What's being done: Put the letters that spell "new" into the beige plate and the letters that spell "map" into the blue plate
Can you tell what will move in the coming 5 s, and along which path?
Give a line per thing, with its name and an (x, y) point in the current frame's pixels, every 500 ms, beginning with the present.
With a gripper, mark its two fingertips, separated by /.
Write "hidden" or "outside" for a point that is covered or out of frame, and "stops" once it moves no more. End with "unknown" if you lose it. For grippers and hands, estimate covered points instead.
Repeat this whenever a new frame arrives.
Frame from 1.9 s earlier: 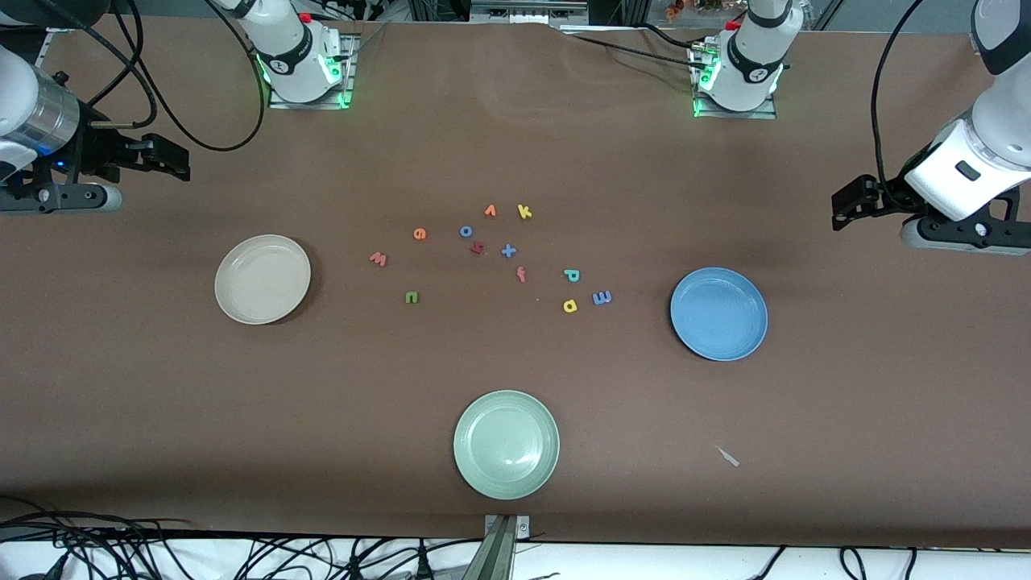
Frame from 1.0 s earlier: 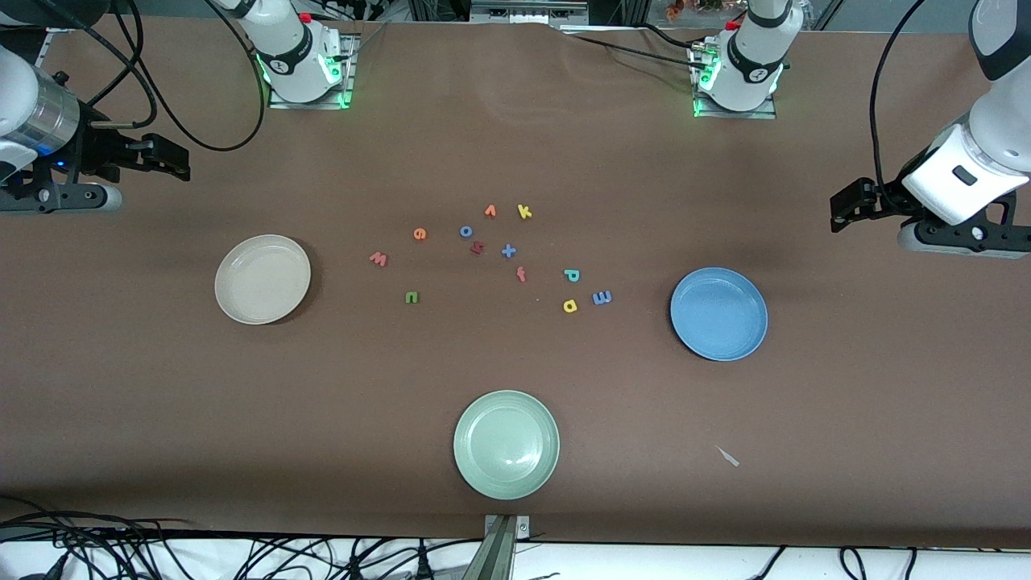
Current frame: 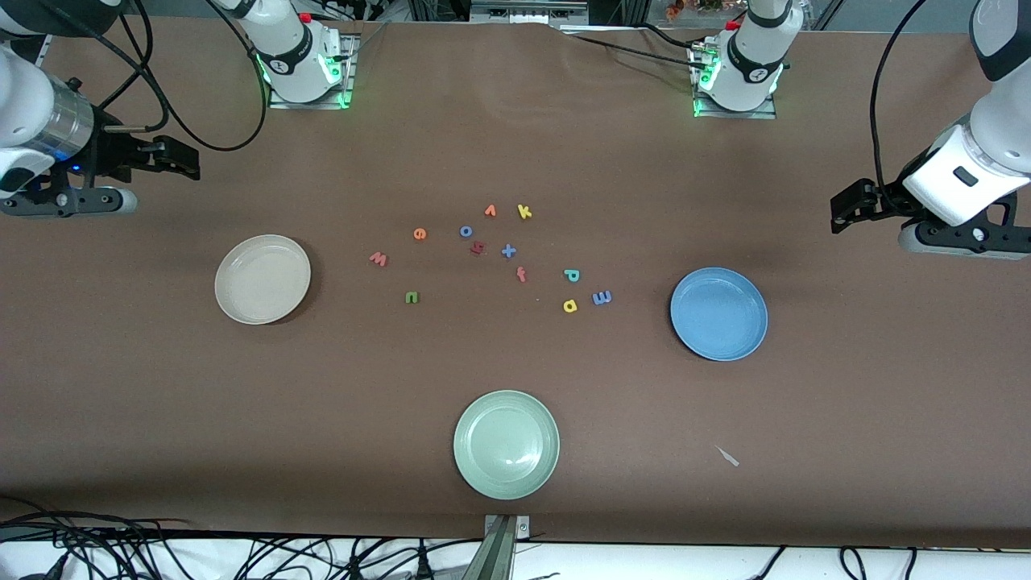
robot's left gripper: (835, 227)/(900, 232) (834, 230)/(899, 235) (833, 230)/(898, 235) (797, 240)/(856, 248) (723, 241)/(776, 256) (652, 268)/(696, 291) (612, 280)/(644, 311) (592, 278)/(616, 312) (589, 276)/(611, 310) (590, 279)/(612, 313) (595, 290)/(603, 303)
robot's right gripper: (133, 177)/(196, 174) (196, 199)/(254, 190) (296, 242)/(346, 226) (335, 265)/(378, 245) (345, 271)/(380, 243) (351, 275)/(380, 244) (358, 274)/(382, 243) (363, 271)/(379, 246) (371, 265)/(378, 253) (369, 266)/(375, 257) (315, 271)/(324, 262)

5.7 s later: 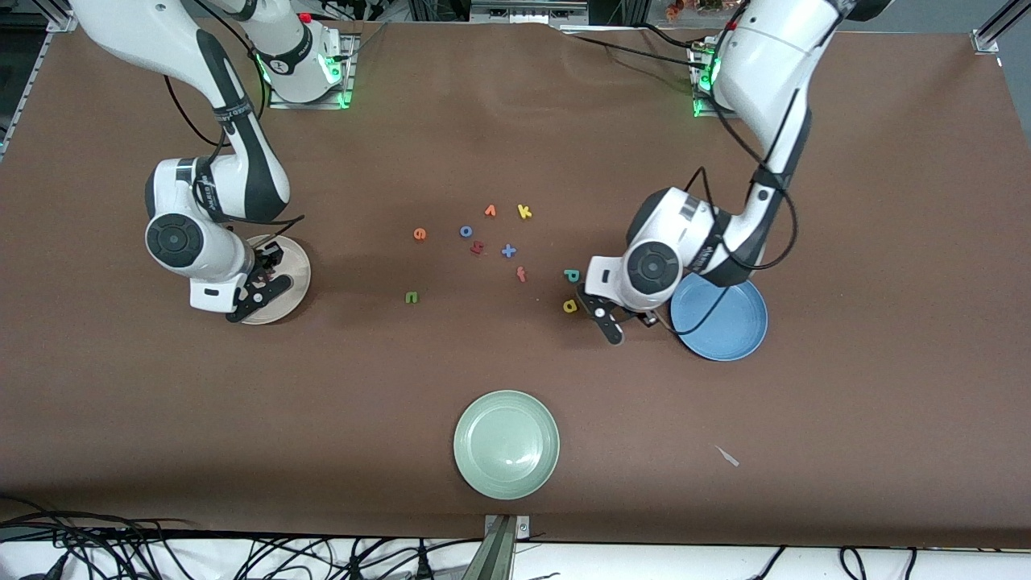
robot's left gripper: (627, 295)/(634, 305) (706, 310)/(713, 321) (696, 300)/(717, 335) (630, 287)/(667, 315) (565, 268)/(610, 272) (559, 285)/(604, 281) (545, 297)/(588, 298) (547, 298)/(585, 300) (553, 300)/(587, 303) stops
robot's right gripper: (257, 278)/(270, 270) (275, 285)/(316, 268) (331, 272)/(374, 266) (376, 285)/(418, 285) (385, 291)/(424, 292) (392, 292)/(423, 292) (400, 293)/(417, 293) (404, 296)/(415, 296) (364, 298)/(375, 295) (284, 281)/(295, 276) (269, 273)/(298, 262)

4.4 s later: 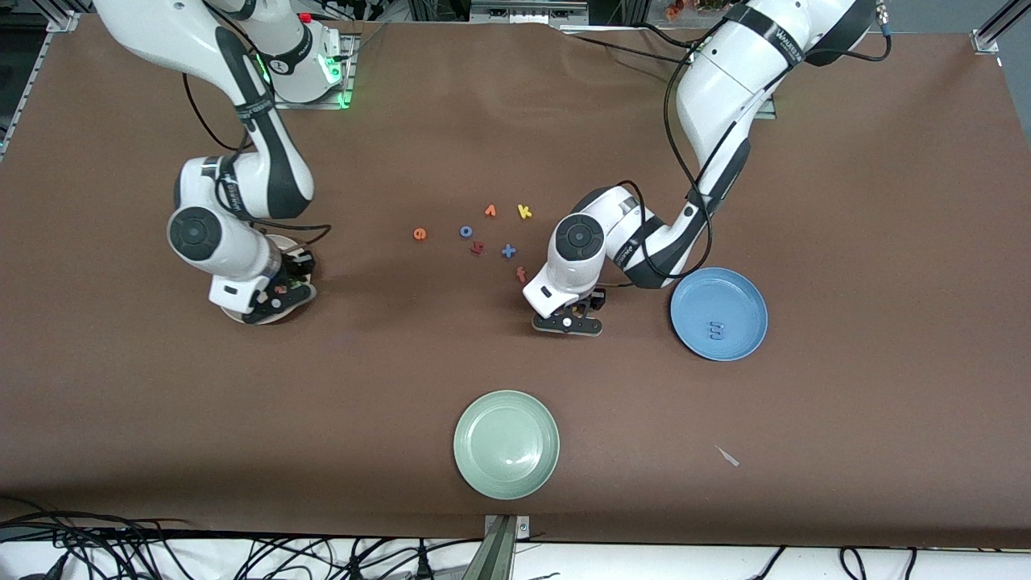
robot's left gripper: (550, 305)/(581, 308) (553, 305)/(581, 308) (561, 305)/(574, 306) (588, 303)/(602, 304) (662, 297)/(676, 298) (699, 302)/(713, 303) (677, 299)/(717, 306) (628, 285)/(672, 290) (571, 276)/(613, 277) (549, 275)/(587, 270) (553, 276)/(582, 269)
robot's right gripper: (292, 283)/(303, 278) (268, 275)/(292, 264) (326, 248)/(368, 239) (370, 235)/(411, 232) (403, 225)/(442, 223) (404, 228)/(437, 227) (405, 231)/(433, 230) (405, 235)/(428, 234) (408, 236)/(425, 235) (413, 237)/(425, 236) (350, 255)/(362, 252)

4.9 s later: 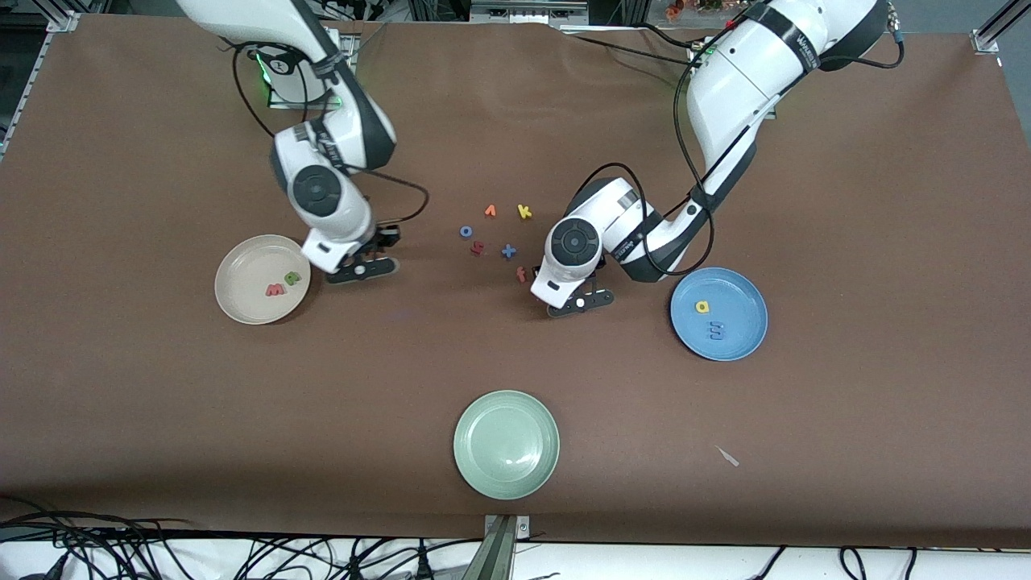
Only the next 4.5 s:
robot's left gripper: (550, 276)/(583, 268) (555, 275)/(580, 269) (562, 278)/(580, 274) (565, 277)/(576, 274) (580, 281)/(591, 278) (620, 287)/(632, 286) (676, 298)/(688, 299) (691, 301)/(706, 303) (690, 321)/(736, 326) (742, 330)/(802, 333)
robot's right gripper: (366, 251)/(378, 249) (286, 266)/(298, 261) (266, 271)/(292, 262) (254, 260)/(300, 247) (226, 228)/(279, 213) (201, 218)/(258, 203) (142, 209)/(203, 196) (123, 199)/(185, 188) stops

